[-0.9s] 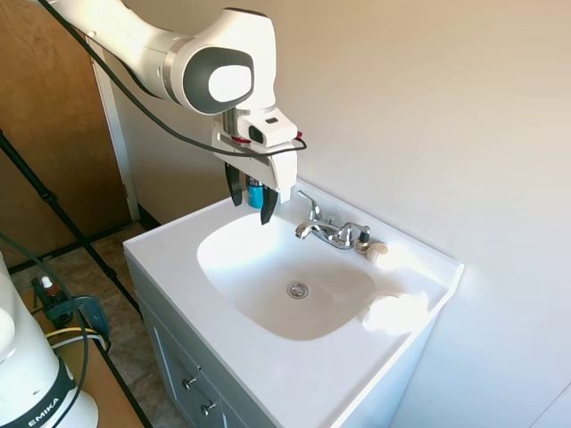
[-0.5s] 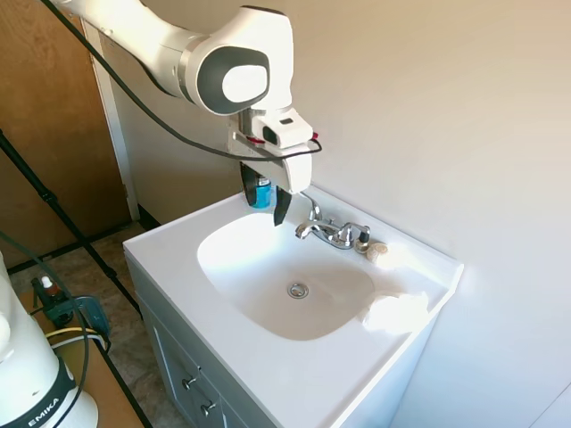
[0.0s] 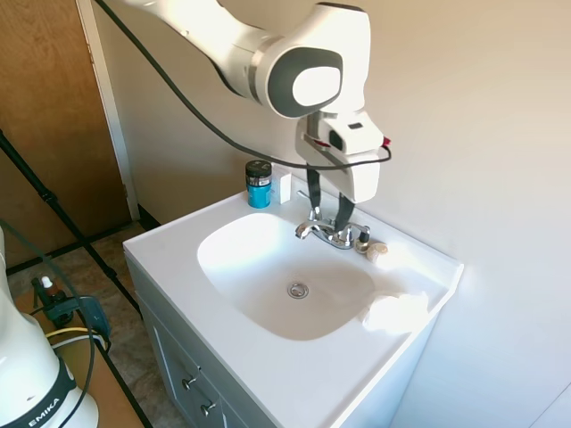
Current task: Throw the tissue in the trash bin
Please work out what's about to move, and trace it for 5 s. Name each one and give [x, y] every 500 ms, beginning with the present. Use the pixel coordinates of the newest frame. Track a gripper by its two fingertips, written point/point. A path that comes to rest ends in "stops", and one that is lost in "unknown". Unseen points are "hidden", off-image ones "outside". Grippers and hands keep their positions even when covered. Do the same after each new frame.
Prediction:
white tissue: [395, 312] [395, 312] [395, 312] [395, 312] [396, 312] [396, 311] [398, 312] [399, 253] [335, 173] [247, 129] [229, 145]
gripper: [347, 232]/[325, 208] [389, 265]/[373, 237] [408, 299]/[395, 268] [410, 311]/[398, 280] [414, 322]/[403, 291] [411, 313]/[404, 294] [412, 311]/[409, 303] [420, 263]/[420, 263] [337, 150]/[337, 150] [237, 121]/[237, 121] [210, 151]/[210, 151]

